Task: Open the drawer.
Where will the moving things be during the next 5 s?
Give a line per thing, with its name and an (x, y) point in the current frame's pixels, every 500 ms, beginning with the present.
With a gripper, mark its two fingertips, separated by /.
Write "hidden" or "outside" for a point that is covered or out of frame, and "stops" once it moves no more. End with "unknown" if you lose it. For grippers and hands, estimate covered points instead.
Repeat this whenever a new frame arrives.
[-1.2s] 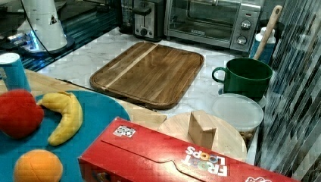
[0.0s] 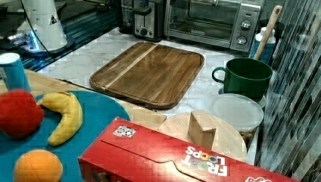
black robot gripper with blue fingertips: (146, 6)/(161, 1) (144, 22)/(161, 17) (131, 42)/(152, 37) (127, 58)/(147, 51) (123, 74)/(142, 66) (119, 85)/(138, 75) (114, 91)/(134, 82) (108, 98)/(130, 89) (105, 102)/(128, 93) stops

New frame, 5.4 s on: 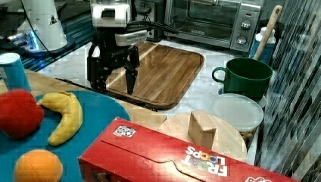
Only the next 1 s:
wooden drawer with black handle: (91, 113) (108, 96) (118, 86)
black robot gripper with blue fingertips: (103, 103)/(130, 95) (124, 87)/(146, 80) (136, 78)/(155, 71)

